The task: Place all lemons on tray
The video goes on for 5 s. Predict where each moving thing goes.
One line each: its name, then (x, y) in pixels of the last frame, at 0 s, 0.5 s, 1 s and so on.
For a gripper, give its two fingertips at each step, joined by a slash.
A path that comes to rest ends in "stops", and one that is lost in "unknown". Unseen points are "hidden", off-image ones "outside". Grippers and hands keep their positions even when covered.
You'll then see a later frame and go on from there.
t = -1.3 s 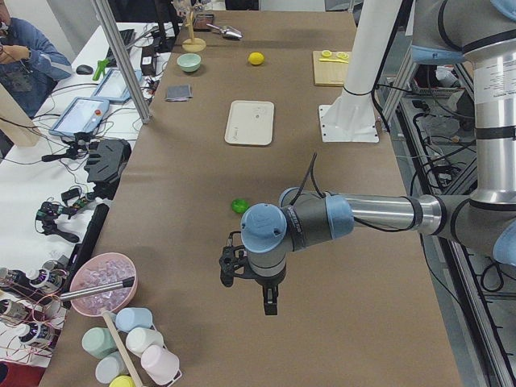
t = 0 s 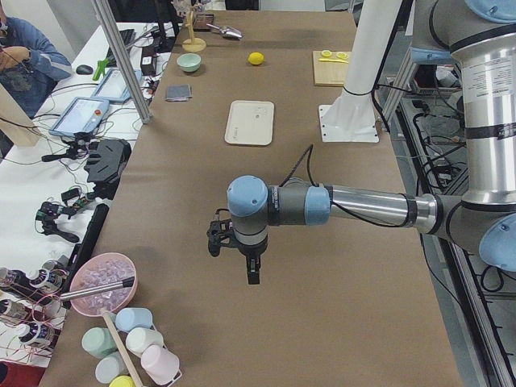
green lime: hidden (240, 206) (240, 206) (240, 206) (240, 206) (241, 206) (241, 205) (243, 199) (237, 183) (234, 159) (232, 133)
left gripper: (254, 284)/(254, 276) (236, 256)/(237, 248) (234, 241)/(235, 233) (234, 226)/(235, 219) (234, 212)/(235, 204) (236, 212)/(237, 204) (238, 212)/(239, 205) (239, 205)/(240, 197) (233, 188)/(233, 180) (230, 164)/(231, 157) (230, 137)/(231, 130)
right gripper: outside outside outside outside (247, 50)/(247, 46) (250, 56)/(250, 51) (254, 62)/(254, 57) (256, 64)/(256, 59) (256, 63)/(256, 58) (248, 71)/(248, 65) (237, 82)/(237, 77)

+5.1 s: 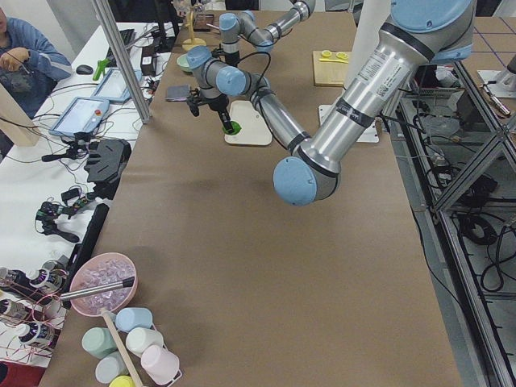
green lime: (232, 127) (235, 122) (238, 120) (239, 124) (240, 128) (241, 133) hidden hidden hidden (241, 135) (241, 135)
left gripper: (230, 131)/(231, 125) (234, 126)/(235, 120) (238, 125)/(238, 118) (239, 128)/(240, 121) (239, 132)/(240, 125) (240, 136)/(241, 129) (237, 150)/(238, 143) (232, 170)/(232, 163) (230, 206)/(230, 198) (231, 259)/(231, 251) (231, 293)/(231, 285)
right gripper: (235, 85)/(235, 80) (237, 100)/(237, 94) (242, 109)/(242, 103) (246, 100)/(246, 94) (240, 69)/(240, 64) (234, 39)/(234, 34) outside outside outside outside outside

